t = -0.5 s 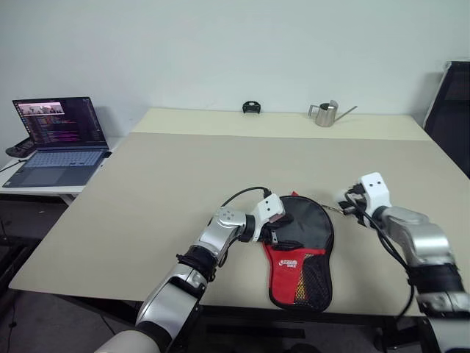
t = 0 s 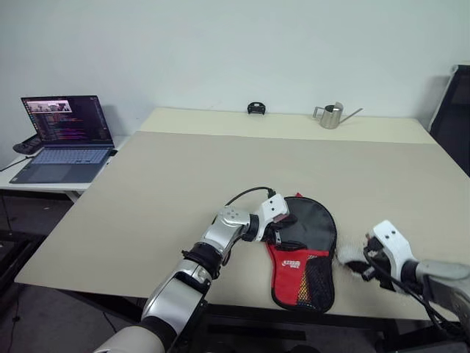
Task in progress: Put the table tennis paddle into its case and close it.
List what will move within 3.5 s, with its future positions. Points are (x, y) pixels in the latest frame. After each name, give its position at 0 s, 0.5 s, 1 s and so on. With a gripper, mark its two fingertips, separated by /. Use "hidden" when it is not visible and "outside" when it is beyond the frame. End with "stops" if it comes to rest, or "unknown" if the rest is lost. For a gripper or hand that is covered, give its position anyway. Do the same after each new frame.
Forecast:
white zipper pull charm: (352, 255) (354, 286) (355, 316) (344, 327) (325, 338) (307, 342) (306, 336) (304, 330)
left gripper: (297, 218)/(307, 246) (300, 220)/(309, 249) (303, 221)/(311, 251) (303, 223)/(313, 252) (303, 222)/(312, 252) (284, 217)/(296, 245) (253, 210)/(268, 233) (221, 202)/(241, 221)
right gripper: (351, 254)/(345, 264) (352, 285)/(347, 296) (354, 315)/(350, 328) (344, 324)/(339, 340) (327, 318)/(330, 350) (329, 285)/(325, 316) (341, 235)/(334, 257) (353, 185)/(342, 198)

